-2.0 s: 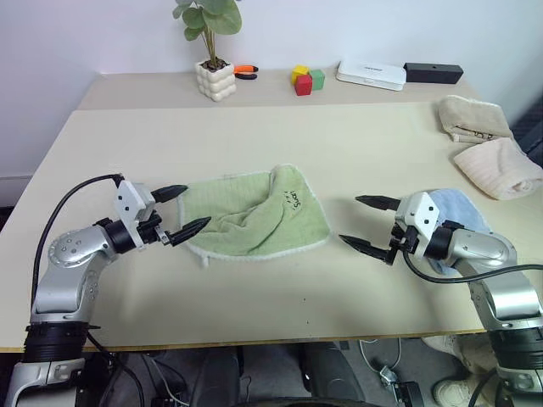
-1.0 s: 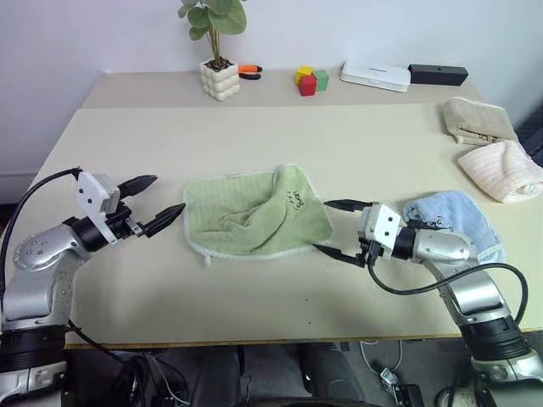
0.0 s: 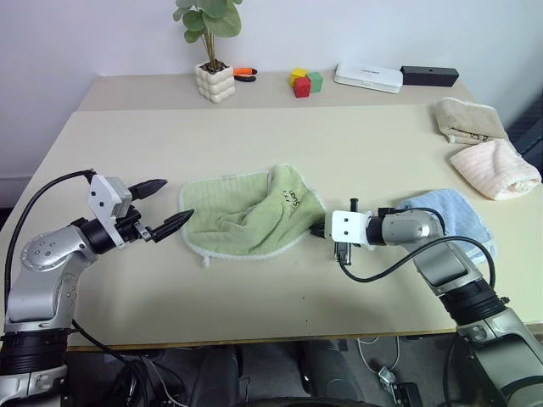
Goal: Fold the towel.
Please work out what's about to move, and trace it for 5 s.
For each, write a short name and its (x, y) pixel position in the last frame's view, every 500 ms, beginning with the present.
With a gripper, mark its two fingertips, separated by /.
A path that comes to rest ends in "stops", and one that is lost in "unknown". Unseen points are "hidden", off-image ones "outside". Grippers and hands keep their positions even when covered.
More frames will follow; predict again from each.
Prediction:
green towel: (252, 214) (275, 214) (287, 217) (292, 218) (288, 214) (271, 206) (252, 149) (231, 44) (236, 173) (237, 179) (237, 179)
left gripper: (168, 181)/(194, 209) (158, 163)/(187, 192) (182, 181)/(202, 207) (214, 209)/(221, 226) (208, 223)/(211, 228) (165, 224)/(170, 228) (138, 165)/(142, 169) (105, 46)/(109, 48) (148, 195)/(152, 200) (148, 214)/(153, 220) (153, 210)/(158, 216)
right gripper: (310, 227)/(310, 232) (355, 234)/(356, 237) (373, 234)/(374, 238) (375, 231)/(376, 236) (370, 229)/(371, 233) (356, 223)/(357, 227) (356, 147)/(356, 151) (361, 11)/(359, 16) (351, 187)/(351, 191) (344, 187)/(339, 215) (319, 183)/(309, 215)

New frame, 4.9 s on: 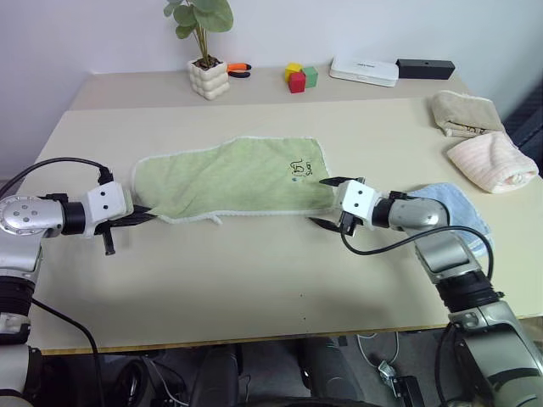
green towel: (237, 179) (237, 178) (247, 197) (252, 219) (251, 213) (248, 210) (246, 210) (244, 210) (244, 210) (243, 210) (238, 209)
left gripper: (153, 209)/(157, 216) (156, 210)/(160, 216) (152, 225)/(157, 232) (148, 238)/(153, 247) (155, 198)/(161, 216) (161, 181)/(170, 195) (132, 208)/(142, 220) (132, 211)/(158, 226) (137, 216)/(153, 224) (142, 221)/(149, 222) (134, 199)/(139, 198)
right gripper: (319, 181)/(308, 217) (318, 187)/(311, 205) (343, 221)/(338, 232) (358, 251)/(354, 260) (357, 214)/(352, 222) (347, 187)/(342, 195) (340, 201)/(334, 207) (339, 204)/(332, 210) (339, 205)/(333, 211) (339, 206)/(333, 212) (349, 196)/(344, 203)

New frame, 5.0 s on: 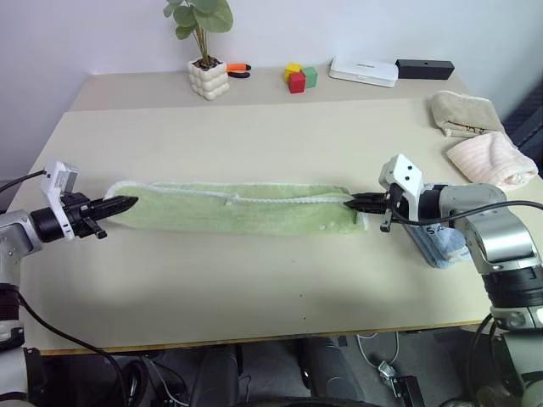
green towel: (238, 209) (241, 201) (247, 203) (247, 203) (247, 203) (247, 206) stops
left gripper: (134, 199)/(139, 198) (141, 181)/(147, 180) (143, 183)/(165, 188) (138, 150)/(151, 151) (170, 155)/(176, 153) (165, 186)/(174, 185) (152, 167)/(177, 178) (168, 171)/(190, 192) (186, 181)/(202, 210) (184, 182)/(203, 211) (184, 187)/(202, 215)
right gripper: (349, 196)/(344, 203) (342, 180)/(337, 187) (339, 176)/(330, 193) (337, 144)/(331, 151) (320, 157)/(315, 159) (341, 184)/(336, 185) (379, 181)/(355, 174) (370, 197)/(353, 187) (351, 209)/(346, 199) (356, 204)/(352, 203) (325, 181)/(321, 183)

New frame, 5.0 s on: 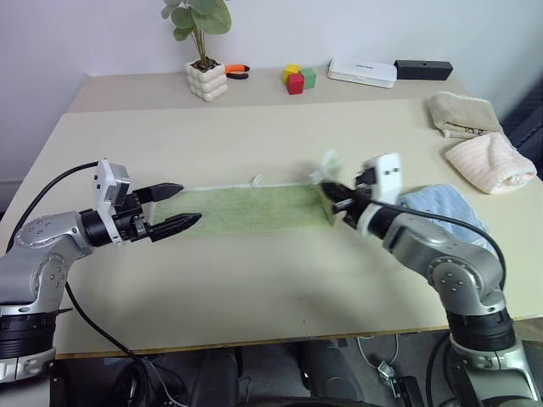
green towel: (251, 206) (237, 208) (233, 209) (232, 209) (232, 209) (232, 209) (232, 209) (241, 207) (257, 204) (285, 201) (293, 202)
left gripper: (184, 187)/(202, 215) (180, 188)/(199, 215) (178, 189)/(198, 216) (184, 194)/(204, 220) (193, 221)/(216, 235) (186, 246)/(195, 243) (171, 230)/(176, 223) (177, 216)/(180, 211) (205, 200)/(209, 198) (296, 206)/(301, 208) (316, 211)/(337, 224)
right gripper: (325, 181)/(321, 183) (261, 210)/(257, 213) (248, 205)/(229, 226) (264, 165)/(256, 172) (263, 195)/(260, 198) (287, 169)/(267, 187) (306, 177)/(291, 215) (313, 173)/(297, 214) (354, 185)/(339, 223) (376, 173)/(358, 210) (383, 163)/(362, 200)

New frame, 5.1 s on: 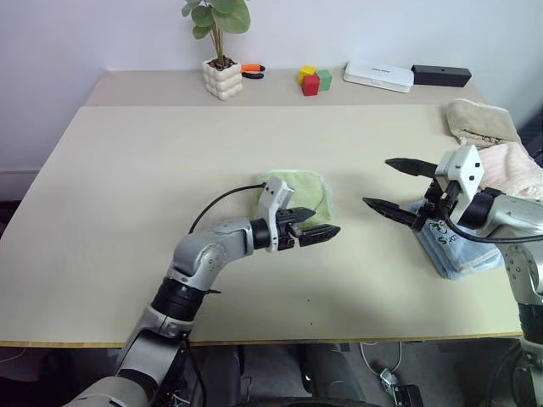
green towel: (294, 203) (294, 203) (290, 203) (286, 204) (283, 204) (295, 205) (307, 206) (289, 199) (170, 177) (101, 197) (111, 196)
left gripper: (316, 212)/(341, 228) (279, 157)/(288, 155) (256, 151)/(277, 152) (232, 145)/(267, 149) (204, 137)/(249, 150) (240, 164)/(269, 171) (275, 190)/(289, 192) (273, 200)/(277, 200) (162, 188)/(166, 186) (102, 209)/(109, 205) (136, 213)/(155, 193)
right gripper: (384, 161)/(362, 198) (350, 134)/(338, 142) (358, 140)/(335, 149) (366, 145)/(333, 156) (378, 142)/(339, 157) (374, 148)/(340, 169) (371, 154)/(342, 180) (367, 158)/(342, 189) (355, 160)/(334, 194) (345, 157)/(325, 190) (348, 161)/(329, 194)

